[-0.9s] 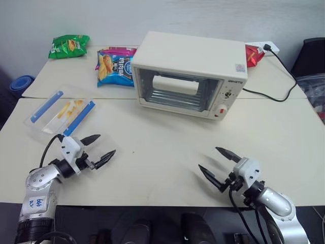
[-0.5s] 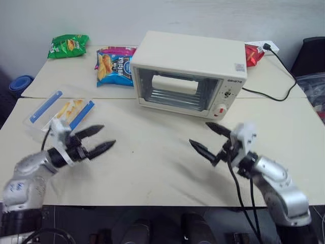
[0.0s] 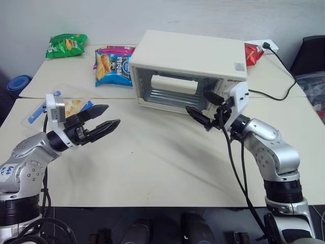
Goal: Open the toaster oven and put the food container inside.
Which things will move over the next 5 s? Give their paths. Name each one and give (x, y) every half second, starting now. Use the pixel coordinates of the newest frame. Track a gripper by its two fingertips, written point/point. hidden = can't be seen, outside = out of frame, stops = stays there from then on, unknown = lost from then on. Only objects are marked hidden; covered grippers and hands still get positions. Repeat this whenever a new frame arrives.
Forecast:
glass toaster oven door with white handle: (174, 91) (168, 98) (168, 102) (168, 115) (168, 128) (173, 127) (166, 128) (159, 129) (161, 129) (163, 129) (164, 129)
clear food container with blue clips holding fries: (59, 114) (54, 116) (54, 115) (56, 115) (59, 114) (70, 110) (61, 113) (54, 114) (60, 106) (129, 116) (161, 116)
left gripper: (109, 106)/(120, 120) (111, 104)/(123, 118) (123, 85)/(126, 89) (132, 107)/(133, 109) (132, 133)/(134, 137) outside (48, 128)/(46, 135) (48, 128)/(48, 131) (41, 117)/(44, 123) (104, 114)/(105, 117) (135, 111)/(136, 114)
right gripper: (203, 94)/(185, 107) (187, 103)/(169, 119) (183, 114)/(167, 131) (203, 125)/(187, 144) (218, 122)/(202, 142) (202, 117)/(188, 141) (194, 113)/(181, 138) (194, 111)/(180, 135) (195, 112)/(182, 136) (212, 120)/(196, 142) (218, 124)/(200, 144)

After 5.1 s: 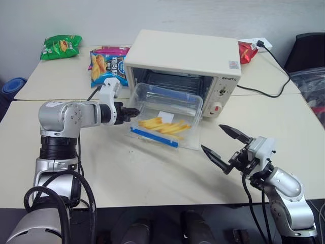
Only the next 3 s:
glass toaster oven door with white handle: (164, 129) (159, 129) (160, 128) (160, 127) (160, 127) (160, 127) (163, 100)
clear food container with blue clips holding fries: (165, 115) (159, 115) (162, 102) (165, 88) stops
left gripper: (139, 110)/(140, 113) (111, 111)/(112, 112) (131, 103)/(132, 105) (150, 96)/(151, 98) (133, 105)/(134, 115) (105, 123)/(106, 146) (96, 127)/(102, 148)
right gripper: (219, 125)/(201, 145) (208, 132)/(196, 148) (196, 117)/(188, 126) (184, 101)/(181, 104) (187, 112)/(185, 114) (196, 137)/(195, 140) (201, 115)/(198, 123)

